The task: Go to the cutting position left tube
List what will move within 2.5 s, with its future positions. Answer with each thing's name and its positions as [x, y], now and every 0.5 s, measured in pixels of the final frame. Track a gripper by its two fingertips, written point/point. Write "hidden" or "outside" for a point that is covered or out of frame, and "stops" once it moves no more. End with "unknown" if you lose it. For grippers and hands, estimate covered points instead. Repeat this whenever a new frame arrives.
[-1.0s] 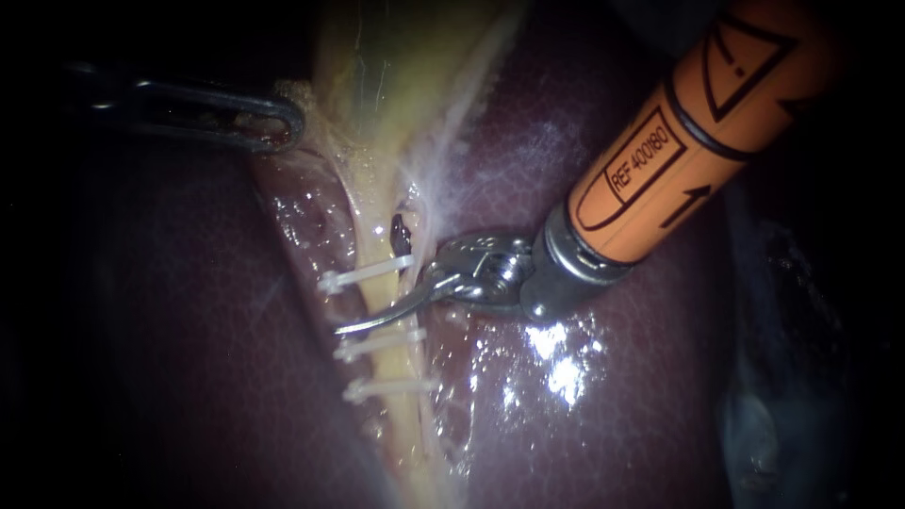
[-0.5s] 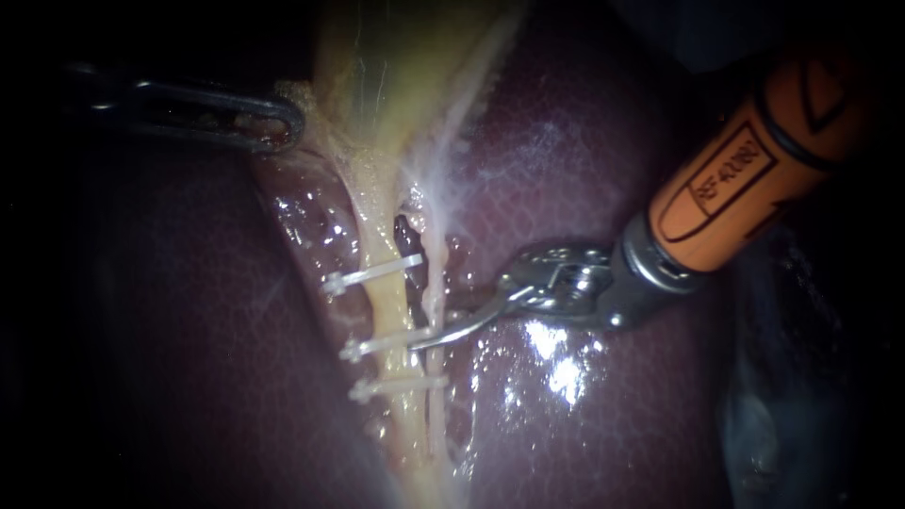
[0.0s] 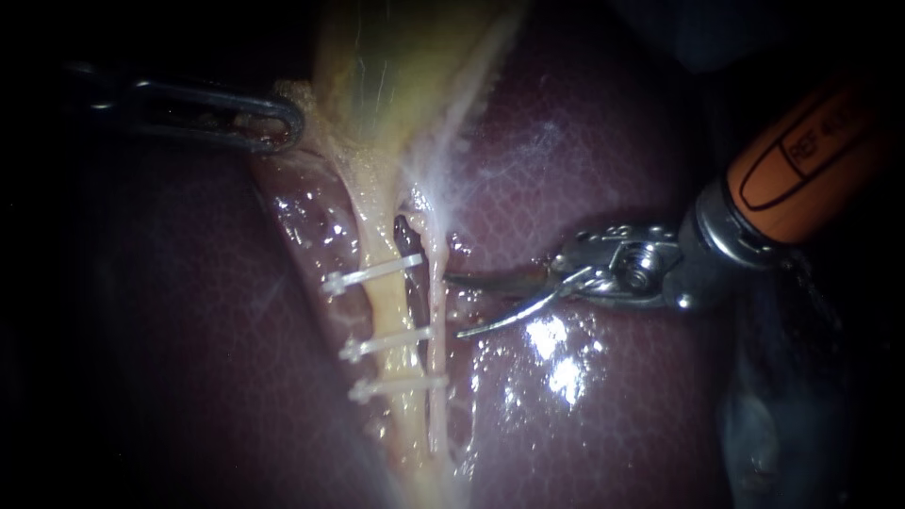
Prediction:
yellow duct tube: [393, 328] [393, 328] [393, 328] [381, 328] [366, 328] [361, 328]
white surgical clip: [373, 271] [373, 271] [373, 271] [363, 273] [346, 273] [339, 270]
white surgical clip: [386, 342] [386, 342] [386, 342] [377, 344] [362, 348] [356, 348]
white surgical clip: [399, 386] [399, 386] [399, 386] [389, 389] [378, 390] [373, 389]
right gripper: [457, 335]/[443, 279] [420, 341]/[406, 281] [387, 335]/[382, 285] [344, 344]/[333, 299] [310, 349]/[288, 301] [298, 353]/[273, 300]

